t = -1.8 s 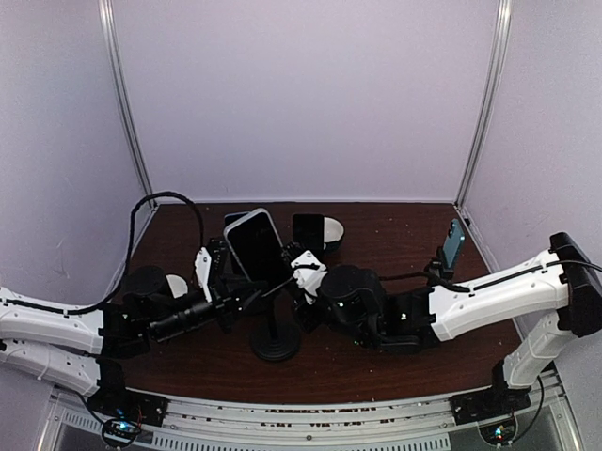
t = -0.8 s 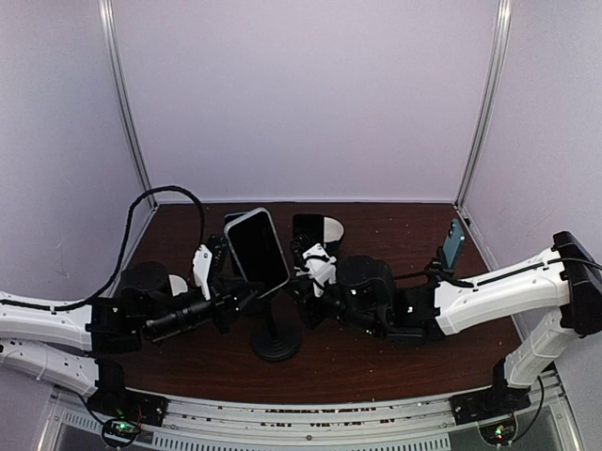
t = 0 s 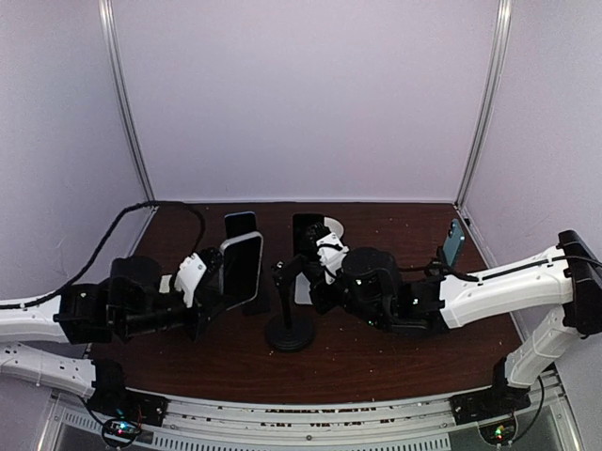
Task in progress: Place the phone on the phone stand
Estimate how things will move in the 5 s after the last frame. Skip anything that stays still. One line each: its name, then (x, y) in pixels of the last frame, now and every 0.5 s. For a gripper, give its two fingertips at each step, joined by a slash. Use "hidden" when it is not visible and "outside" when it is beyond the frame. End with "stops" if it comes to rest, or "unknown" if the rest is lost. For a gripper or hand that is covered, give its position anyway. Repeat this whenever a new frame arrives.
black phone in a clear case: (241, 271) (285, 243) (284, 240) (274, 243) (261, 248) (264, 248) (270, 248) (282, 246) (277, 248) (277, 248) (284, 250)
black round-base phone stand: (289, 309) (280, 312) (278, 312) (277, 314) (276, 318) (277, 316) (279, 314) stops
left gripper: (235, 300)/(231, 289) (282, 272)/(273, 266) (285, 269)/(277, 262) (280, 272)/(271, 265) (267, 279)/(259, 272) (268, 280)/(260, 272) (273, 281)/(263, 273) (284, 278)/(272, 271) (285, 280)/(271, 274) (286, 279)/(271, 274) (293, 280)/(278, 275)
right gripper: (295, 271)/(298, 259) (293, 272)/(295, 261) (289, 274)/(291, 262) (286, 278)/(287, 267) (284, 284)/(286, 272) (288, 282)/(290, 271) (293, 279)/(296, 269) (302, 276)/(305, 266) (300, 276)/(303, 266) (301, 272)/(303, 262) (305, 271)/(307, 261)

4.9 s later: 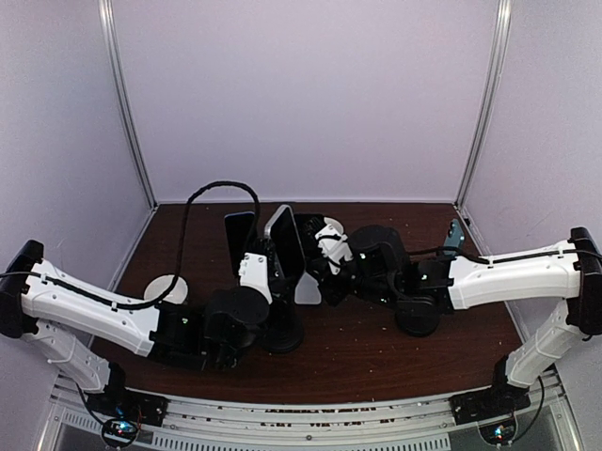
left gripper: (293, 279)/(277, 274) (293, 284)/(278, 279) (295, 284)/(280, 278) (296, 284)/(281, 278) (296, 283)/(281, 278) (296, 283)/(280, 277) (292, 283)/(277, 277) (285, 278)/(269, 271) (265, 249)/(244, 240) (245, 220)/(219, 208) (243, 213)/(217, 202)
right gripper: (305, 271)/(307, 260) (308, 274)/(309, 263) (304, 283)/(304, 263) (306, 282)/(303, 254) (306, 283)/(300, 249) (305, 284)/(297, 247) (301, 284)/(293, 247) (294, 284)/(289, 247) (289, 283)/(287, 247) (285, 283)/(284, 246) (284, 283)/(284, 247)

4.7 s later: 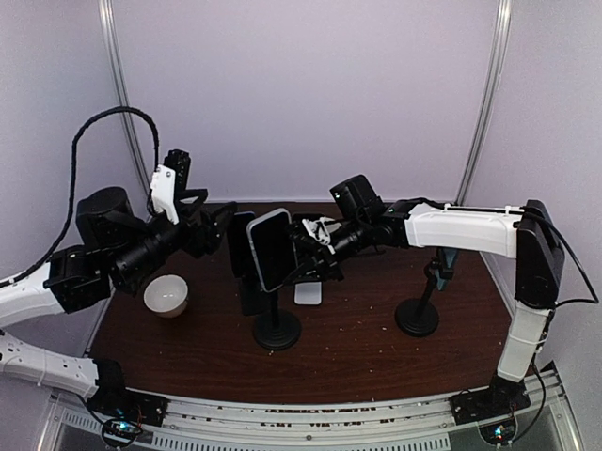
left gripper: (235, 206)/(207, 193) (249, 220)/(226, 210) (264, 234)/(246, 227) (275, 245)/(261, 240) (269, 244)/(257, 240) (266, 243)/(255, 238) (266, 240)/(256, 235) (268, 237)/(257, 233) (272, 241)/(262, 236) (277, 245)/(266, 240) (282, 246)/(271, 242)

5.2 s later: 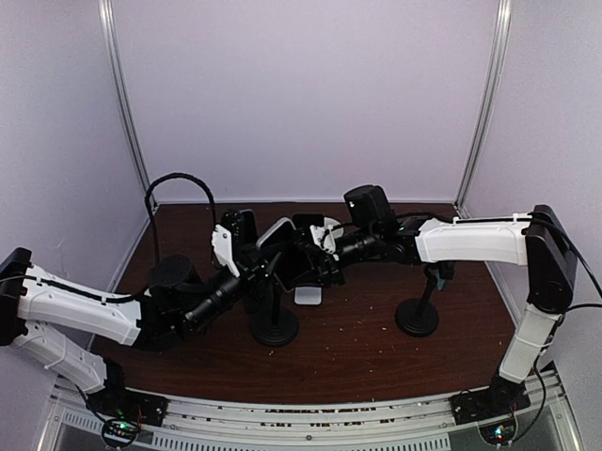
black phone in a clear case: (285, 255) (281, 282) (271, 293) (265, 289) (263, 286) (268, 281) (267, 284) (254, 283) (250, 302) (252, 328) (248, 337)
black folding phone stand: (252, 289) (252, 289) (251, 287) (249, 283) (247, 280) stops
left gripper: (284, 247)/(273, 243) (281, 275)/(270, 271) (271, 287)/(261, 281) (265, 284)/(255, 278) (263, 280)/(254, 274) (269, 275)/(259, 270) (268, 279)/(259, 274) (256, 275)/(246, 271) (252, 292)/(242, 289) (253, 317)/(242, 314) (250, 326)/(239, 323)
right gripper: (295, 283)/(293, 250) (285, 293)/(285, 265) (271, 296)/(273, 271) (265, 291)/(268, 268) (264, 287)/(266, 264) (270, 281)/(272, 259) (280, 294)/(279, 261) (306, 270)/(305, 255) (326, 278)/(325, 272) (344, 303)/(341, 297) (351, 306)/(347, 300)

